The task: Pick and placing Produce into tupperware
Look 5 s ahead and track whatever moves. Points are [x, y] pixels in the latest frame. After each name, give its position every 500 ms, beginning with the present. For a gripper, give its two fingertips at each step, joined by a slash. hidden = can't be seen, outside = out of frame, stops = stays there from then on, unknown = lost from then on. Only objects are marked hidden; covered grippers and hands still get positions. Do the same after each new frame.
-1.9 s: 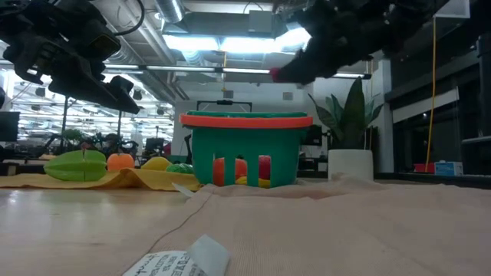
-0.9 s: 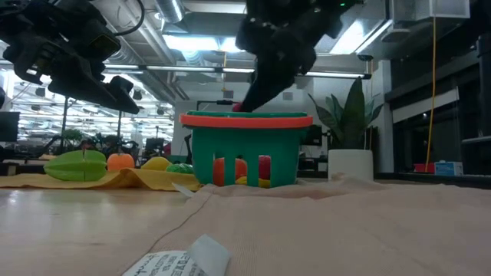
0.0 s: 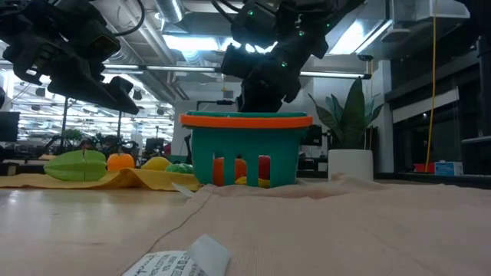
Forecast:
robot's left gripper: [136, 113]/[114, 106] [135, 112]/[112, 104] [135, 112]/[110, 104] [139, 84]/[117, 76] [129, 68]/[119, 54] [113, 81]/[102, 59] [98, 99]/[90, 86] [84, 119]/[77, 116] [88, 118]/[81, 115] [89, 118]/[83, 115] [94, 117]/[87, 115]
robot's right gripper: [231, 139]/[229, 141] [230, 111]/[228, 115] [247, 68]/[245, 74] [299, 68]/[295, 77] [306, 74]/[301, 83] stops

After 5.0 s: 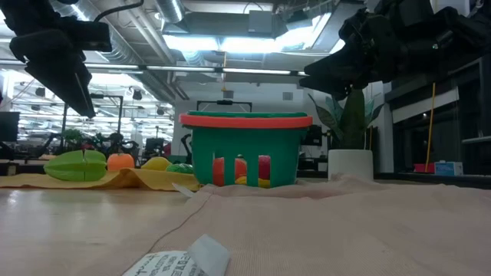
robot's left gripper: [94, 117]/[87, 115] [89, 132]/[90, 136] [81, 149]/[83, 162] [87, 151]/[92, 161] [82, 153]/[92, 163] [63, 164]/[74, 175] [71, 167]/[84, 176] [69, 170]/[83, 178] [74, 170]/[87, 177] [76, 170]/[86, 176] [77, 165]/[84, 170]

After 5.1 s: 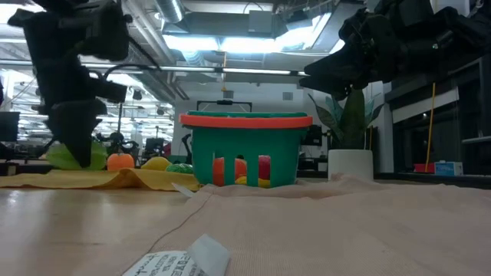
green toy starfruit: [77, 156] [116, 109] [146, 71] [149, 58] [156, 64] [190, 69] [238, 70] [245, 80] [242, 107] [240, 133] [240, 147]
robot's left gripper: [79, 159]/[86, 164] [122, 113]/[127, 111] [155, 84]/[154, 75] [160, 69]/[153, 53] [166, 74]/[162, 59] [198, 82]/[199, 68] [248, 77]/[249, 64] [250, 84]/[252, 73] [244, 88]/[246, 77] [249, 129]/[252, 124] [248, 138]/[251, 134]
robot's right gripper: [306, 70]/[301, 82] [306, 72]/[301, 83] [306, 72]/[301, 84] [307, 75]/[301, 85] [307, 75]/[301, 86] [306, 75]/[302, 87] [307, 75]/[302, 87] [308, 80]/[303, 91] [310, 85]/[305, 96] stops

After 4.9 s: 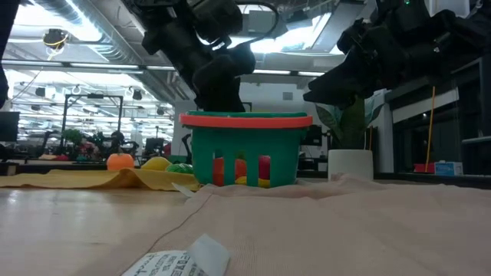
robot's left gripper: [248, 138]/[251, 134] [249, 101]/[253, 94] [190, 99]/[191, 93] [179, 111]/[180, 109] [168, 120]/[175, 118] [160, 143]/[165, 142] [162, 149]/[166, 150] [158, 159]/[162, 160] [157, 159]/[161, 161] [153, 170]/[156, 173] [152, 169]/[155, 172]

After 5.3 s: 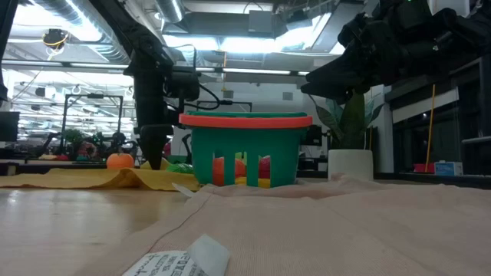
yellow toy lemon: [156, 167] [160, 142] [163, 98] [171, 82] [179, 66] [199, 56] [227, 59] [237, 71] [240, 84] [242, 99] [237, 124]
robot's left gripper: [153, 169]/[156, 171] [157, 143]/[159, 144] [165, 106]/[165, 99] [176, 68]/[164, 54] [182, 68]/[173, 55] [201, 69]/[194, 57] [241, 58]/[237, 47] [243, 81]/[240, 72] [244, 94]/[242, 86] [244, 103]/[242, 95] [241, 132]/[240, 128]
robot's right gripper: [307, 78]/[302, 89] [307, 78]/[302, 89] [306, 74]/[301, 84] [305, 67]/[300, 78] [305, 67]/[300, 78] [305, 67]/[300, 78] [305, 70]/[300, 82] [307, 75]/[302, 86] [308, 80]/[303, 90] stops

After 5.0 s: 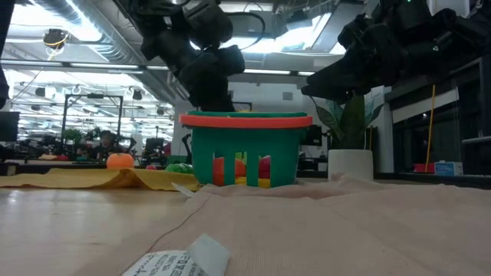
green toy starfruit: [244, 153] [248, 156] [252, 159] stops
robot's left gripper: [241, 132]/[240, 128] [240, 134]/[239, 127] [231, 93]/[226, 84] [192, 101]/[195, 96] [170, 121]/[178, 116] [166, 139]/[175, 136] [178, 155]/[190, 152] [181, 170]/[193, 168] [181, 170]/[192, 170] [179, 172]/[188, 172] [180, 175]/[187, 174]

